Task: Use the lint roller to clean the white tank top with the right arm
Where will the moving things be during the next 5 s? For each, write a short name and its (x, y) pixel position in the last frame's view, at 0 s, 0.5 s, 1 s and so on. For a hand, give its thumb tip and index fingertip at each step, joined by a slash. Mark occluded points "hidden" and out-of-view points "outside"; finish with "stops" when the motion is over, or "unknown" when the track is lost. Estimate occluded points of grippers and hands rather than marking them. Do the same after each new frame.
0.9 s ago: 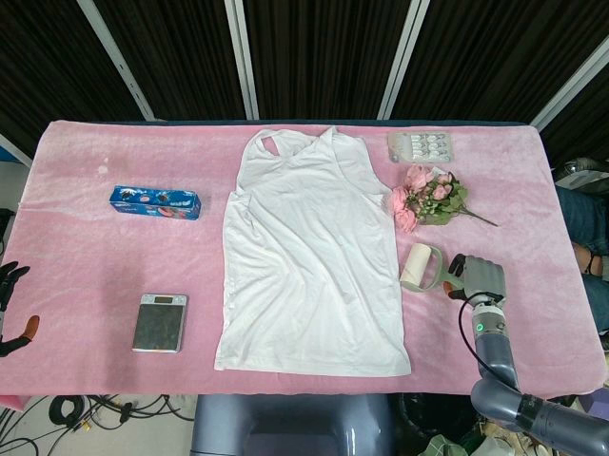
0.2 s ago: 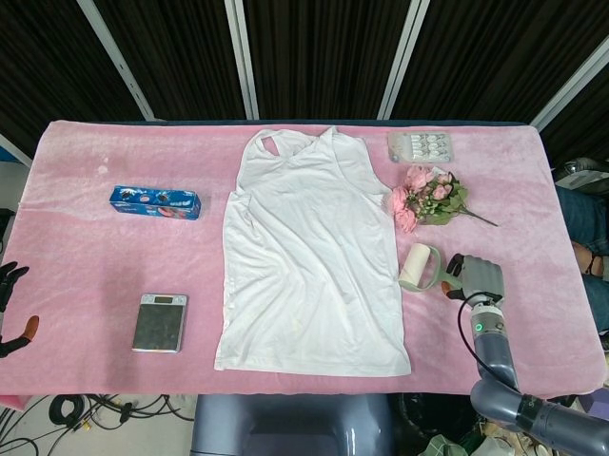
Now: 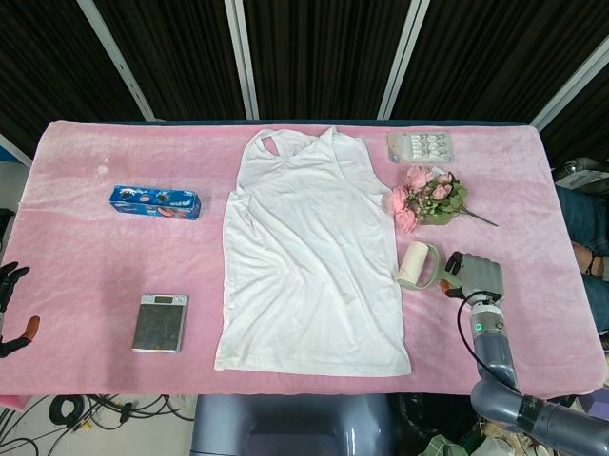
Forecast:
green-handled lint roller: (434, 271) (431, 265) (417, 263) (399, 262) (382, 261) (359, 259) (347, 259) (346, 265) (369, 272) (383, 275) (346, 273)
right robot hand: (443, 279)/(451, 273) (443, 274)/(450, 266) (430, 269)/(435, 261) (411, 268)/(416, 260) (392, 266)/(398, 258) (368, 264)/(372, 255) (355, 263)/(360, 254) (357, 270)/(361, 260) (383, 277)/(387, 268) (399, 281)/(402, 271) (360, 279)/(362, 269)

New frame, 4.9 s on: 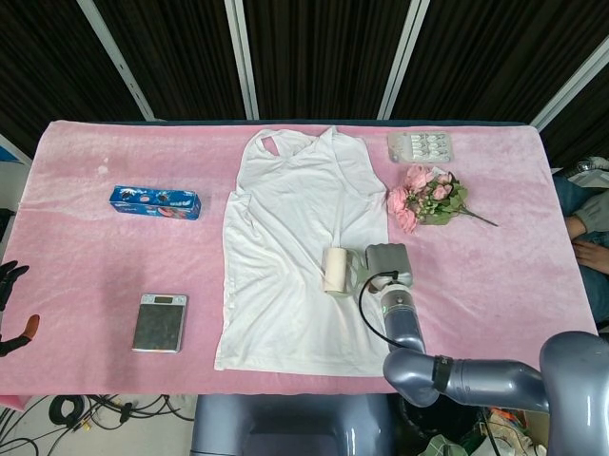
green-handled lint roller: (354, 273) (312, 274) (313, 273) (346, 276) (386, 278) (370, 278) (329, 278) (314, 278) (345, 277) (376, 275) (399, 263)
right robot hand: (369, 279)/(372, 269) (322, 278)/(323, 268) (321, 276)/(322, 266) (355, 278)/(357, 268) (394, 280)/(398, 270) (377, 279)/(378, 268) (333, 279)/(333, 269) (317, 278)/(317, 268) (348, 276)/(349, 267) (380, 274)/(383, 264) (411, 264)/(414, 255)

